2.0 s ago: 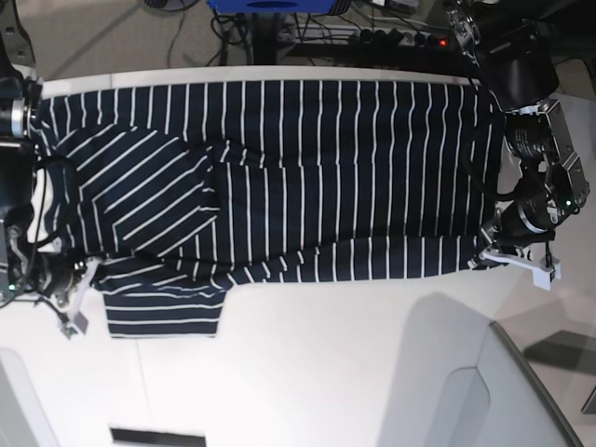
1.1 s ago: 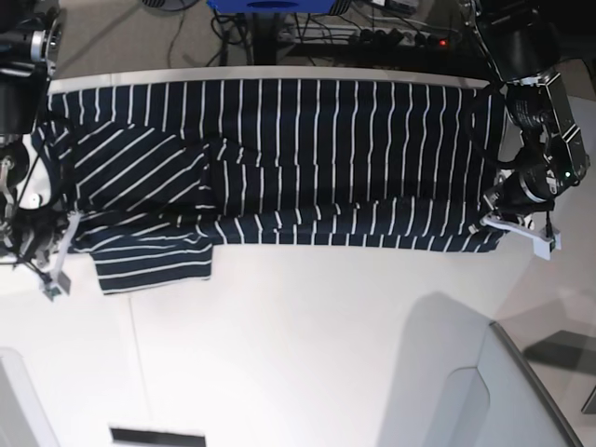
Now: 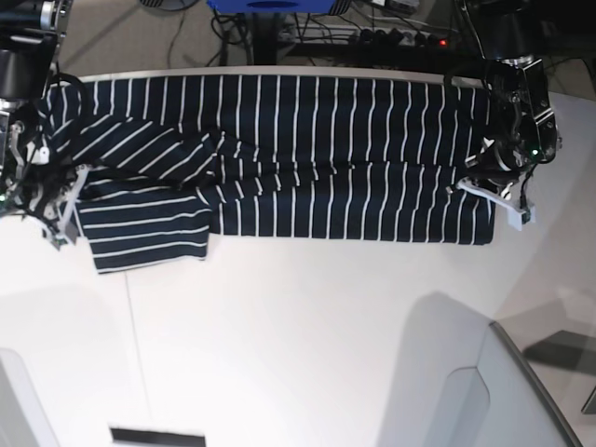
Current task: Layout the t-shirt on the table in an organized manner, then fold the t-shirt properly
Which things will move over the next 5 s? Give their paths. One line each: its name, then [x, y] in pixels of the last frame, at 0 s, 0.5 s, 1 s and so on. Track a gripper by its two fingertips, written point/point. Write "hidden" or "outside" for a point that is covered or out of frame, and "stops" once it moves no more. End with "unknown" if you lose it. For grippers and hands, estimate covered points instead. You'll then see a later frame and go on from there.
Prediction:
navy striped t-shirt: [268, 161] [268, 161] [268, 161] [268, 161] [268, 161] [271, 160] [273, 159] [274, 158] [274, 158] [274, 158] [292, 161]
robot's left gripper: [472, 191]/[471, 191] [472, 192]/[471, 192] [545, 171]/[520, 194] [587, 124]/[568, 150] [586, 123]/[566, 148] [573, 133]/[551, 156] [567, 144]/[544, 166] [563, 145]/[538, 166] [528, 173]/[499, 181] [490, 175]/[464, 182] [478, 191]/[477, 191]
robot's right gripper: [89, 185]/[88, 185] [86, 204]/[49, 212] [116, 269]/[83, 269] [126, 267]/[94, 264] [117, 259]/[116, 259] [133, 216]/[132, 216] [122, 146]/[121, 147] [129, 130]/[117, 135] [120, 142]/[73, 157] [125, 146]/[78, 160] [125, 146]/[78, 160]

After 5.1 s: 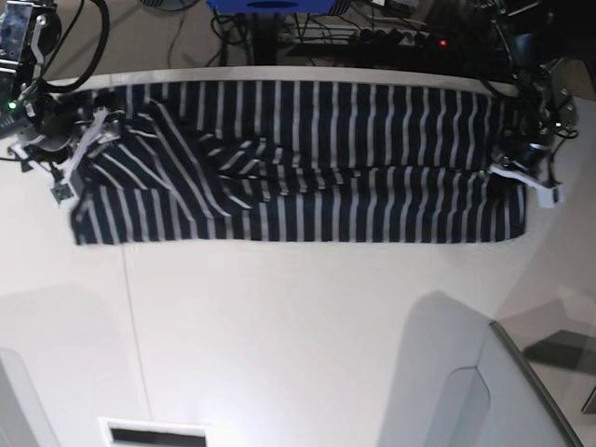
navy striped t-shirt: [297, 162] [314, 170] [292, 171] [283, 172] [280, 172] [276, 173] stops
robot's left gripper: [500, 190]/[498, 191] [499, 185]/[496, 186] [396, 203]/[393, 203] [347, 210]/[344, 209] [328, 203]/[325, 202] [323, 199]/[320, 198] [314, 198]/[311, 197] [325, 211]/[301, 200] [283, 235]/[254, 214] [303, 194]/[299, 192] [331, 157]/[330, 157]
robot's right gripper: [125, 146]/[78, 160] [125, 146]/[78, 160] [125, 146]/[78, 161] [126, 149]/[79, 163] [125, 153]/[79, 167] [125, 153]/[79, 167] [125, 153]/[79, 167] [125, 153]/[79, 167] [130, 152]/[83, 167] [137, 155]/[90, 171] [140, 146]/[94, 161]

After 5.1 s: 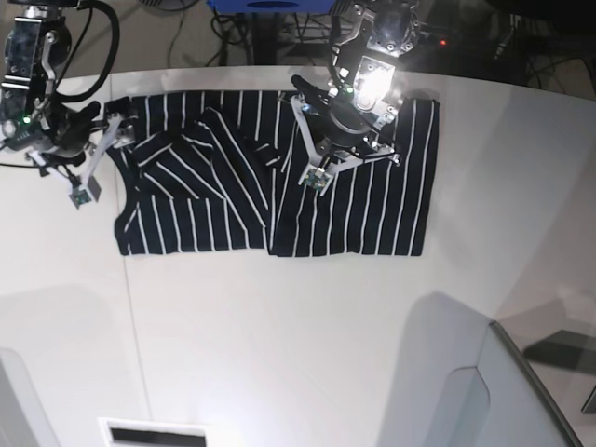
navy striped t-shirt: [274, 173] [274, 173] [274, 173] [274, 173] [274, 173] [274, 173] [270, 170] [262, 171] [255, 174] [251, 177] [256, 176]
robot's left gripper: [322, 151]/[321, 151] [387, 161]/[386, 161] [428, 128]/[427, 127] [512, 137]/[511, 137] [486, 159]/[485, 159] [431, 186]/[430, 186] [413, 190]/[413, 190] [398, 193]/[397, 193] [348, 193]/[347, 193] [313, 191]/[312, 191] [314, 192]/[313, 192]
robot's right gripper: [140, 147]/[95, 162] [139, 151]/[94, 165] [116, 171]/[71, 176] [116, 181]/[78, 175] [173, 178]/[137, 177] [202, 177]/[165, 179] [195, 178]/[184, 178] [183, 177]/[181, 178] [211, 202]/[209, 202] [244, 200]/[243, 201] [263, 194]/[261, 194]

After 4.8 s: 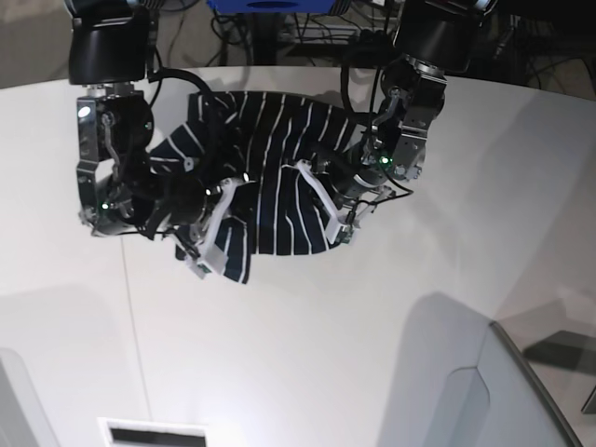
navy striped t-shirt: [254, 177] [258, 175] [266, 172] [268, 172] [270, 172] [274, 172] [282, 169] [291, 166] [293, 162] stops
robot's left gripper: [314, 193]/[313, 192] [323, 193]/[322, 192] [373, 198]/[372, 198] [460, 171]/[459, 171] [472, 168]/[471, 168] [498, 160]/[497, 160] [498, 161]/[497, 161] [496, 160]/[495, 160] [496, 147]/[495, 146] [467, 170]/[466, 170] [435, 209]/[387, 207]
robot's right gripper: [258, 202]/[256, 203] [263, 195]/[261, 196] [269, 180]/[267, 180] [275, 185]/[273, 185] [286, 186]/[266, 184] [320, 189]/[285, 194] [345, 163]/[311, 175] [368, 185]/[332, 200] [336, 213]/[305, 229] [261, 210]/[260, 210] [253, 194]/[252, 194]

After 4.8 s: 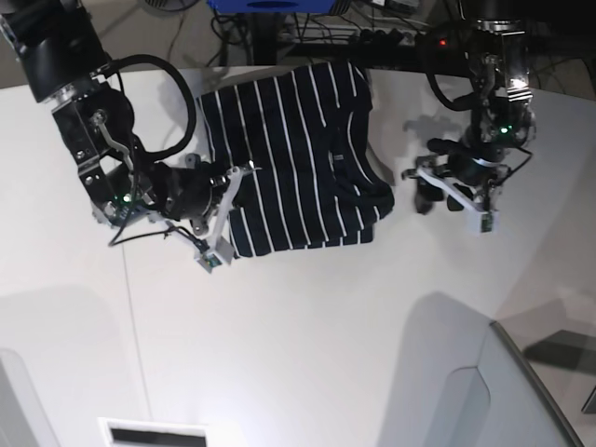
navy striped t-shirt: [294, 158] [294, 158] [294, 158] [294, 158] [294, 158] [294, 158] [294, 158] [296, 161] [302, 169] [309, 184] [317, 201]
robot's left gripper: [447, 206]/[420, 207] [415, 212]/[372, 212] [395, 216]/[375, 216] [386, 218]/[385, 218] [389, 249]/[388, 249] [413, 224]/[367, 226] [389, 216]/[358, 216] [374, 217]/[371, 217] [375, 245]/[372, 245] [368, 257]/[365, 257] [368, 307]/[366, 308]
robot's right gripper: [252, 198]/[251, 198] [253, 194]/[252, 195] [252, 193]/[252, 194] [252, 193]/[252, 194] [247, 185]/[247, 186] stops

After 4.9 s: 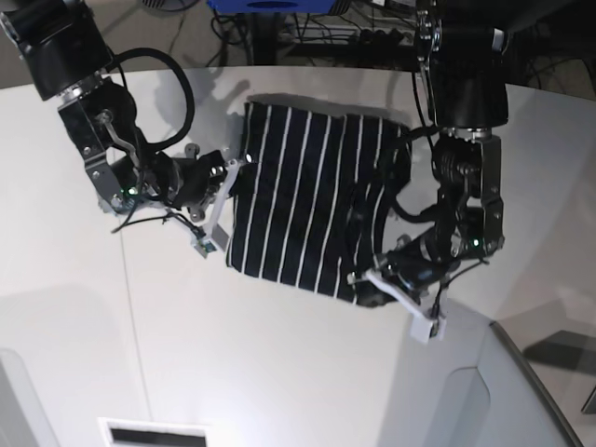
navy striped t-shirt: [316, 199] [322, 209] [325, 213] stops
robot's left gripper: [368, 297]/[366, 297] [353, 295]/[351, 295] [361, 309]/[358, 309] [401, 344]/[355, 344] [368, 244]/[367, 244] [384, 206]/[384, 206] [408, 219]/[407, 219] [404, 163]/[403, 163] [404, 153]/[403, 153] [406, 159]/[405, 159] [438, 169]/[437, 169]
robot's right gripper: [245, 186]/[245, 186] [244, 187]/[243, 187] [244, 186]/[243, 187] [243, 185]/[243, 185] [240, 187]/[239, 187] [240, 186]/[240, 186] [266, 265]/[265, 265] [266, 303]/[266, 303] [282, 275]/[281, 275] [238, 262]/[238, 262] [279, 277]/[278, 277]

